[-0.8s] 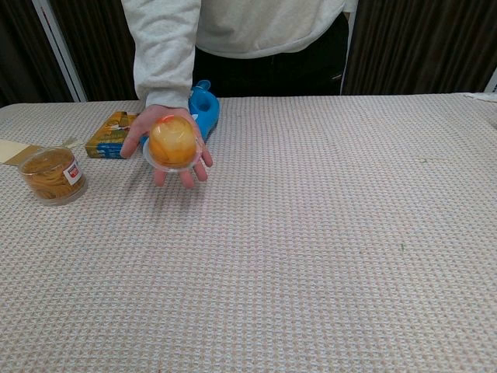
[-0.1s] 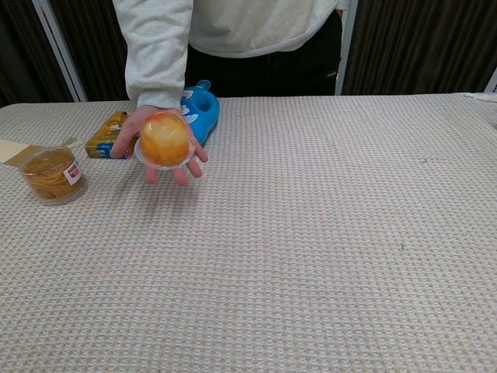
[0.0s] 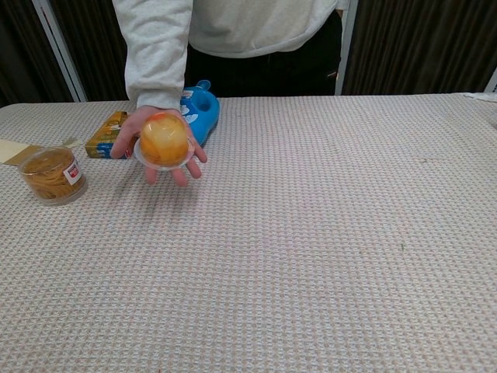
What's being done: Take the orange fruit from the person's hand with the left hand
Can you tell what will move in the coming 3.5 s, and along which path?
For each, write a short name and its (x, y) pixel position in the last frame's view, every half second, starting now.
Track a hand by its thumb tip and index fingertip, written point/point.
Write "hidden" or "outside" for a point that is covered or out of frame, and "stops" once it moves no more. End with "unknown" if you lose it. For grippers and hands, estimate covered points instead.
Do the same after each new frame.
orange fruit jelly cup: (164, 141) (161, 140) (158, 138) (151, 144) (150, 126) (102, 134) (59, 225) (59, 260)
five-fingered robot hand (left): outside outside (143, 159)/(170, 98) (157, 154)/(171, 123) (158, 133)/(169, 105) (104, 144)/(123, 111) (56, 237)/(82, 203) (44, 257)/(90, 182)
human hand (right): (114, 156)/(151, 183) (115, 151)/(146, 181) (111, 150)/(143, 179) (103, 154)/(135, 185) (103, 153)/(138, 178) (105, 148)/(140, 171) (105, 144)/(142, 166) (104, 139)/(141, 162)

